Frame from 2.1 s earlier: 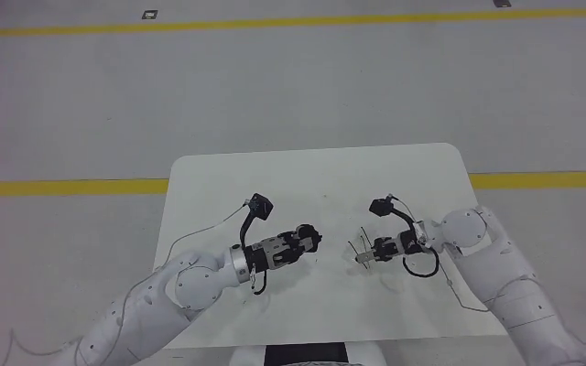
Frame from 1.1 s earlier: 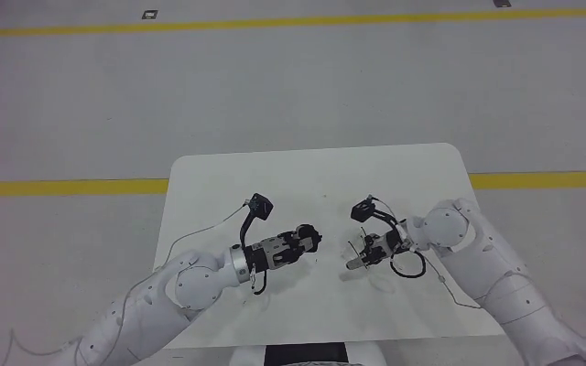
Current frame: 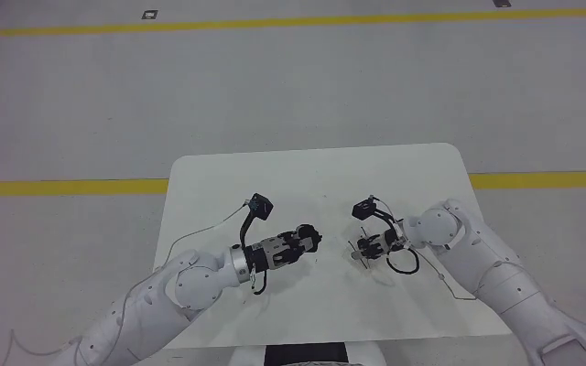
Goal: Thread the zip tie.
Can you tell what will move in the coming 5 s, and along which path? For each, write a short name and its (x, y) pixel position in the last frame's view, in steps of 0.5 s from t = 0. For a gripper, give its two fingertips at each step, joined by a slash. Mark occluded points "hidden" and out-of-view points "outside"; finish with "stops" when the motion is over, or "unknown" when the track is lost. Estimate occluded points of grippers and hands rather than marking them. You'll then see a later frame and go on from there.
black zip tie: (358, 254) (358, 254) (358, 254) (359, 251) (361, 247) (362, 244) (359, 234) (352, 226) (346, 219) (348, 221) (352, 224)
right gripper: (352, 257)/(358, 250) (354, 254)/(356, 251) (354, 255)/(356, 252) (357, 252)/(357, 248) (360, 248)/(360, 244) (361, 245)/(361, 241) (359, 236)/(359, 232) (350, 228)/(352, 225) (344, 222)/(346, 218) (345, 223)/(348, 220) (349, 227)/(351, 223)

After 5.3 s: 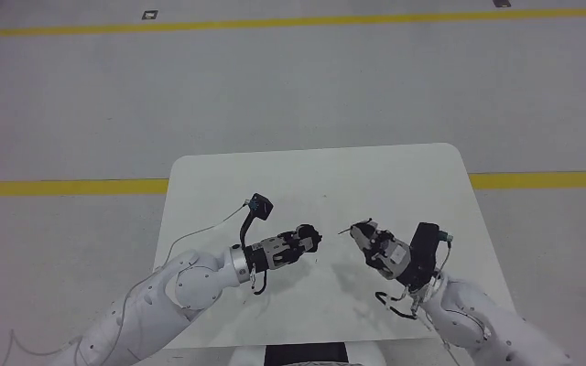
black zip tie: (354, 226) (351, 232) (347, 237) (340, 237) (341, 235) (340, 235) (339, 235) stops
right gripper: (351, 229)/(353, 225) (347, 235)/(348, 232) (342, 240)/(344, 237) (335, 240)/(337, 237) (336, 238)/(338, 235) (335, 238)/(337, 235) (335, 237)/(336, 235) (334, 237)/(336, 234) (333, 236)/(335, 233) (331, 238)/(333, 235) (329, 239)/(331, 236)

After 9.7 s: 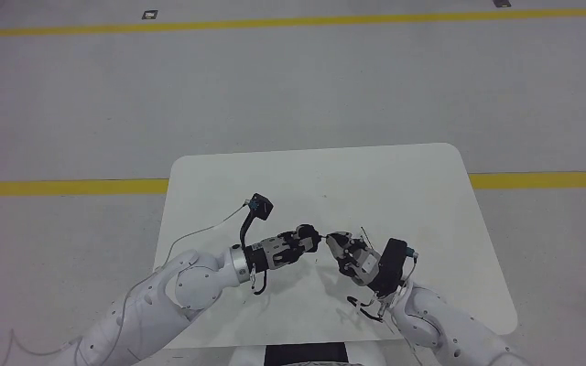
black zip tie: (333, 238) (334, 239) (334, 241) (324, 219) (319, 209) (322, 207) stops
small black zip tie mount: (319, 237) (319, 237) (319, 237) (313, 225) (311, 219) (317, 221) (324, 221) stops
left gripper: (318, 240)/(315, 234) (318, 240)/(315, 234) (318, 240)/(315, 234) (311, 225)/(311, 226) (307, 217)/(309, 222) (313, 218)/(315, 224) (320, 219)/(322, 224) stops
right gripper: (326, 238)/(328, 235) (331, 250)/(345, 231) (336, 263)/(363, 227) (336, 263)/(363, 227) (336, 261)/(364, 224) (331, 256)/(364, 216) (319, 244)/(361, 204) (319, 243)/(362, 202) (320, 240)/(358, 203) (322, 235)/(346, 208) (324, 231)/(334, 212)

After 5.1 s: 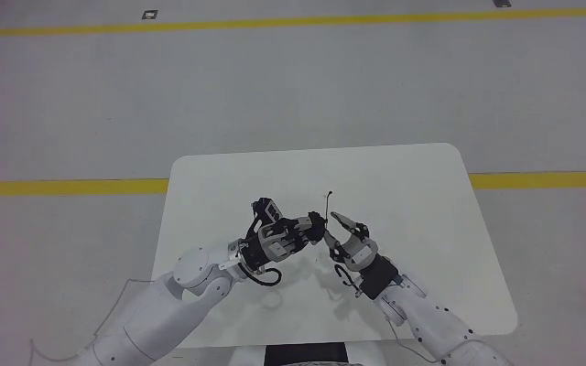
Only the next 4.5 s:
black zip tie: (327, 207) (328, 206) (330, 205) (329, 216) (331, 227) (333, 227) (336, 224) (337, 226) stops
right gripper: (324, 230)/(331, 213) (325, 226)/(330, 216) (325, 222)/(328, 219) (325, 224)/(328, 221) (322, 230)/(325, 225) (321, 231)/(325, 226) (338, 224)/(375, 197) (396, 224)/(438, 194) (400, 228)/(441, 196) (401, 229)/(441, 196)

